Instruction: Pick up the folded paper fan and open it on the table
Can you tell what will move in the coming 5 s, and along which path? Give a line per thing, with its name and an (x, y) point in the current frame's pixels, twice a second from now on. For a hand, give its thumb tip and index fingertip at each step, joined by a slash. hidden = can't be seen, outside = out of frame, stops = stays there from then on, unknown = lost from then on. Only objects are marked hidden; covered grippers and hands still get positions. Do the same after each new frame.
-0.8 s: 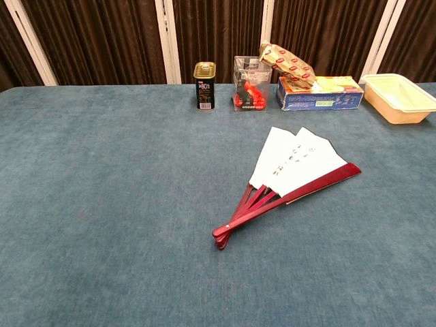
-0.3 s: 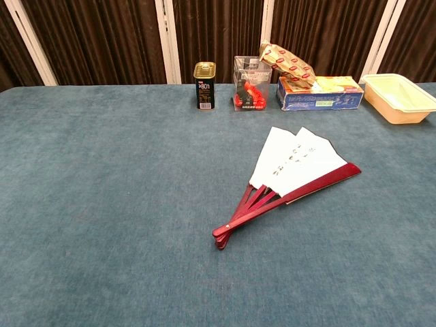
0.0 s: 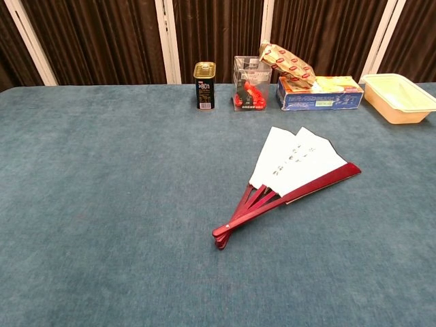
paper folding fan with red ribs: (290, 176) (290, 176) (290, 176) (290, 176) (290, 176) (290, 176) (290, 176) (290, 173) (284, 144) (272, 109) (265, 89)
left robot hand: outside outside outside outside outside outside outside outside outside (0, 95)/(7, 40) (44, 110)/(61, 59)
right robot hand: outside outside (392, 206)/(369, 156) (333, 219)/(310, 167) (304, 217)/(292, 184) (283, 218)/(276, 192) (275, 225)/(272, 201) (276, 204)/(273, 190) (272, 145)/(274, 137) (260, 83)/(265, 73) (249, 49)/(256, 37)

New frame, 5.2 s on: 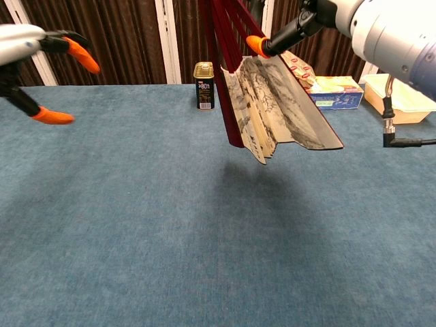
paper folding fan with red ribs: (264, 83) (255, 71) (248, 66) (244, 63) (244, 61) (237, 64) (252, 70) (260, 76) (269, 75) (276, 82) (277, 97)
left robot hand: (73, 119)/(97, 72) (147, 114)/(163, 81) (183, 114)/(194, 83) (201, 116)/(208, 88) (203, 119)/(205, 95) (168, 105)/(167, 86) (122, 77)/(120, 64) (110, 65)/(109, 54) (122, 62)/(121, 51) (129, 68)/(128, 57) (119, 78)/(119, 68)
right robot hand: (247, 40)/(254, 27) (237, 19)/(244, 7) (230, 7)/(237, 2) (226, 1)/(233, 0) (226, 0)/(233, 0) (251, 9)/(259, 0) (298, 20)/(305, 5) (323, 29)/(328, 14) (339, 31)/(345, 17) (356, 44)/(362, 29) (369, 78)/(373, 64)

